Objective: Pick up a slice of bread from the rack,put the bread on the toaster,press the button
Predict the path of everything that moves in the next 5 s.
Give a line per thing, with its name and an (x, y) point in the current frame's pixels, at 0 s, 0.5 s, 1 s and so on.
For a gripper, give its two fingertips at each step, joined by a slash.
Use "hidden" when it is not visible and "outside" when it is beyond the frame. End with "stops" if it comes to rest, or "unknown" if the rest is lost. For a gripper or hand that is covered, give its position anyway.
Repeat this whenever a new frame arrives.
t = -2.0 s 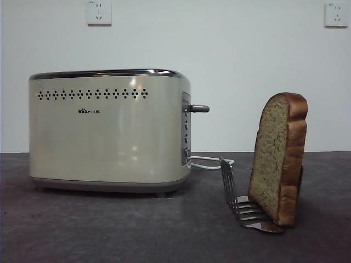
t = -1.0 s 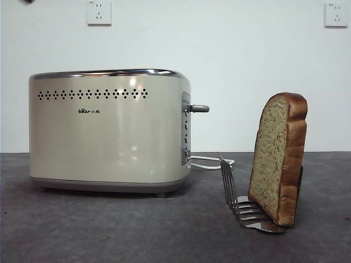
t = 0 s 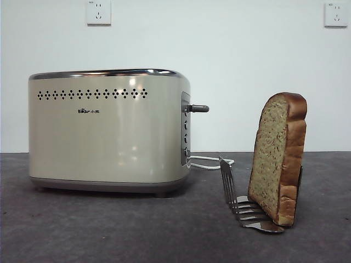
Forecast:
slice of bread: (278, 159) (278, 159) (278, 159) (278, 159) (278, 159) (277, 159) (273, 159) (264, 158) (256, 143) (233, 66) (180, 2)
left gripper: outside outside (216, 35)/(268, 1) (231, 60)/(300, 31) (224, 72)/(299, 47) (229, 117)/(307, 100) (230, 120)/(286, 104) (247, 118)/(262, 106) (242, 98)/(255, 93) (234, 36)/(246, 44) outside

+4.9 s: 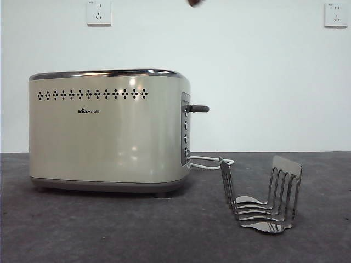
slice of bread: (194, 2) (123, 2) (77, 2) (88, 12) (88, 36) (98, 41) (105, 65) (103, 80) (100, 81) stops
left gripper: outside outside outside outside outside (101, 21)/(104, 19) (107, 43)/(111, 40) (110, 49)/(118, 43) outside outside outside

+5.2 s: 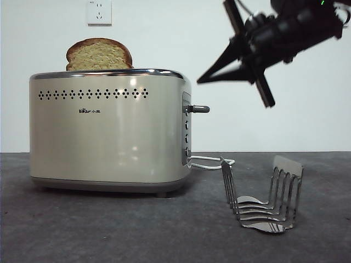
slice of bread: (100, 82) (100, 84) (100, 105) (100, 112) (100, 106) (100, 86) (100, 82) stops
gray toaster lever: (199, 109) (199, 112) (199, 133) (199, 143) (199, 136) (199, 114) (199, 110) stops
right gripper: (197, 81)/(198, 83) (199, 105)/(200, 107) (198, 126)/(199, 129) (196, 136)/(198, 139) (201, 110)/(203, 112) (216, 40)/(218, 42) outside outside outside outside outside

